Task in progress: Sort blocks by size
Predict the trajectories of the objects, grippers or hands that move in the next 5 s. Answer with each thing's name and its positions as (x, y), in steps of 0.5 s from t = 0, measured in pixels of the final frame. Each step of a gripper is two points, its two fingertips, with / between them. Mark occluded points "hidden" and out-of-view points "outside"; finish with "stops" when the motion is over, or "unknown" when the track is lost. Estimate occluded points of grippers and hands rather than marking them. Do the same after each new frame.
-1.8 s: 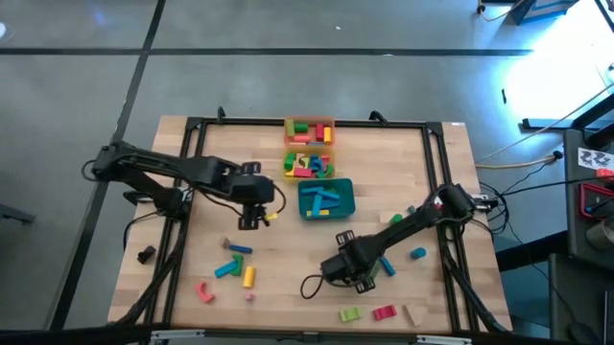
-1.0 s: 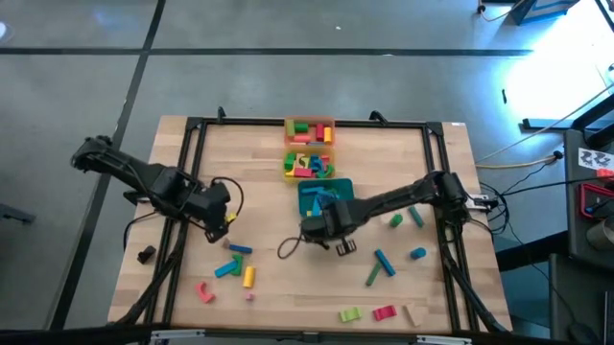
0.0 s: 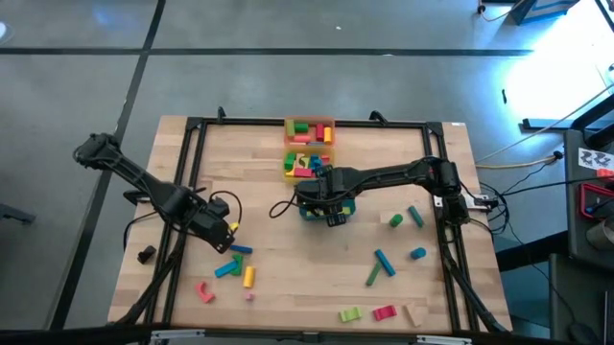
robot's left gripper: (217, 232)/(225, 240) (220, 236)/(227, 243) (221, 237)/(227, 244) (226, 240)/(227, 242) (257, 221)/(258, 223) (301, 195)/(301, 198) (316, 188)/(318, 195) stops
robot's right gripper: (328, 203)/(325, 190) (328, 203)/(325, 190) (338, 203)/(335, 190) (351, 197)/(351, 183) (375, 219)/(377, 205) (390, 228)/(394, 215) (402, 223)/(406, 209) (398, 226)/(403, 214) (395, 218)/(402, 207) (392, 218)/(399, 208) (392, 224)/(399, 215)

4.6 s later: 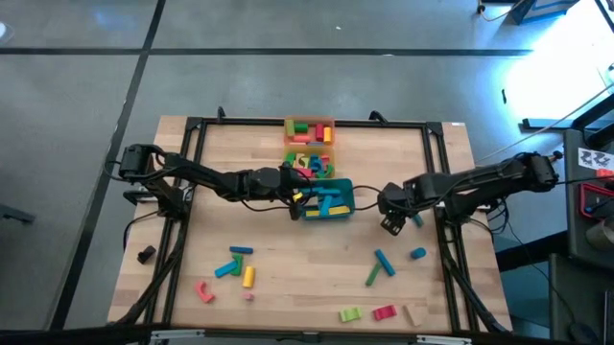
short green cylinder: hidden hidden hidden hidden (335, 138) (321, 131) (312, 135) stops
robot's left gripper: (315, 186)/(317, 193) (315, 186)/(317, 193) (305, 183)/(307, 191) (278, 186)/(280, 194) (276, 190)/(277, 198) (276, 190)/(277, 198) (270, 218)/(269, 227) (251, 238)/(251, 246) (249, 243)/(249, 252) (247, 247)/(247, 255) (252, 242)/(252, 244)
robot's right gripper: (392, 219)/(399, 210) (394, 224)/(401, 215) (385, 223)/(389, 217) (338, 204)/(340, 197) (333, 141)/(337, 136) (319, 117)/(325, 112) (307, 113)/(317, 106) (306, 121)/(316, 112) (306, 127)/(316, 118) (312, 119)/(322, 110) (338, 138)/(345, 123)

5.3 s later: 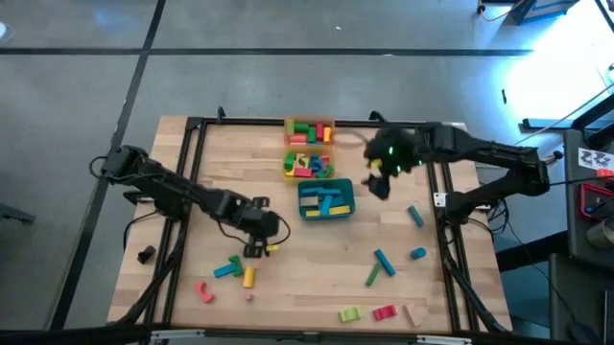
long blue cylinder: (385, 263) (385, 263) (385, 263) (385, 263) hidden hidden hidden (342, 241) hidden hidden hidden
robot's left gripper: (271, 232)/(270, 234) (320, 201)/(320, 203) (328, 187)/(328, 192) (327, 180)/(328, 190) (326, 179)/(328, 189) (302, 182)/(302, 192) (258, 211)/(258, 220) (241, 230)/(241, 239) (242, 228)/(242, 237) stops
robot's right gripper: (361, 183)/(366, 167) (374, 232)/(381, 217) (389, 249)/(400, 236) (388, 266)/(398, 253) (385, 270)/(395, 258) (386, 268)/(388, 265) (365, 237)/(367, 232) (350, 226)/(350, 224) (342, 237)/(347, 230) (335, 236)/(346, 228) (335, 239)/(346, 232)

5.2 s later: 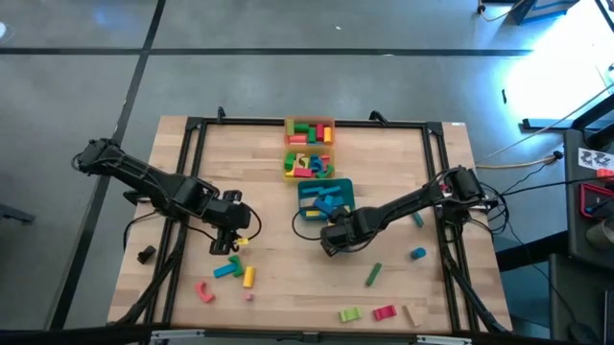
long blue cylinder: hidden (344, 245) hidden hidden hidden hidden hidden (314, 195) stops
robot's left gripper: (244, 226)/(242, 236) (244, 226)/(242, 236) (241, 231)/(239, 241) (234, 245)/(233, 255) (243, 283)/(239, 294) (244, 290)/(242, 300) (249, 290)/(247, 301) (254, 295)/(254, 298) (293, 265)/(292, 267) (319, 202)/(319, 206) (315, 190)/(317, 197)
robot's right gripper: (336, 239)/(346, 233) (337, 246)/(342, 241) (311, 229)/(315, 222) (310, 192)/(315, 182) (310, 186)/(317, 175) (310, 189)/(316, 178) (310, 189)/(316, 178) (331, 187)/(337, 175) (349, 213)/(351, 199) (363, 256)/(362, 241) (373, 270)/(370, 256)

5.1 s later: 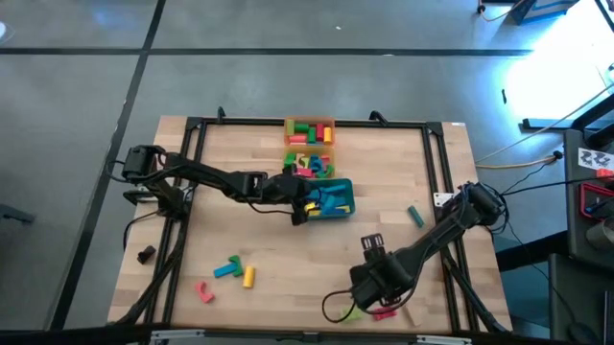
light blue rectangular block: (224, 270) (224, 270) (224, 270) (224, 270) (224, 270) (224, 270) hidden hidden hidden (234, 265) (282, 221)
robot's left gripper: (315, 189)/(317, 198) (314, 190)/(317, 198) (306, 197)/(308, 207) (265, 230)/(265, 240) (232, 256)/(233, 265) (219, 270)/(221, 280) (219, 267)/(221, 276) (220, 267)/(222, 276) (223, 272)/(223, 277) (227, 268)/(228, 273) (294, 200)/(295, 205)
robot's right gripper: (375, 273)/(371, 259) (378, 281)/(373, 268) (374, 275)/(372, 270) (344, 249)/(342, 245) (326, 200)/(325, 194) (328, 187)/(328, 181) (327, 189)/(327, 183) (328, 189)/(328, 183) (351, 194)/(350, 188) (365, 202)/(366, 196) (379, 233)/(379, 226)

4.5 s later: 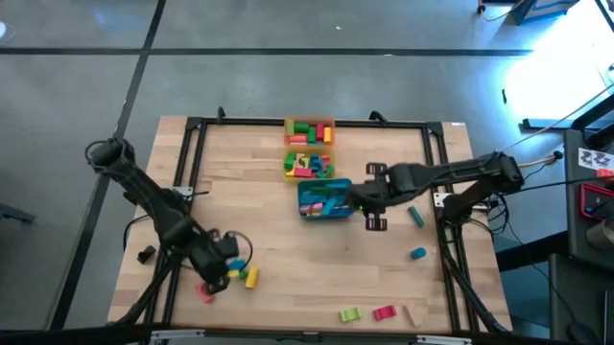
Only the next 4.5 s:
light blue rectangular block: (234, 265) (282, 221) (312, 196) stops
short blue cylinder: (418, 253) hidden hidden hidden hidden hidden hidden hidden hidden (345, 256)
robot's left gripper: (227, 268)/(228, 273) (294, 200)/(295, 205) (313, 190)/(315, 197) (312, 187)/(315, 197) (313, 187)/(315, 197) (313, 187)/(315, 197) (313, 187)/(315, 197) (313, 187)/(315, 197) (311, 183)/(312, 194) (293, 182)/(293, 194)
robot's right gripper: (365, 202)/(366, 196) (379, 233)/(379, 226) (396, 232)/(398, 225) (413, 254)/(416, 248) (415, 263)/(422, 254) (418, 258)/(427, 244) (416, 259)/(422, 247) (415, 259)/(422, 246) (410, 263)/(413, 256) (377, 265)/(380, 258)

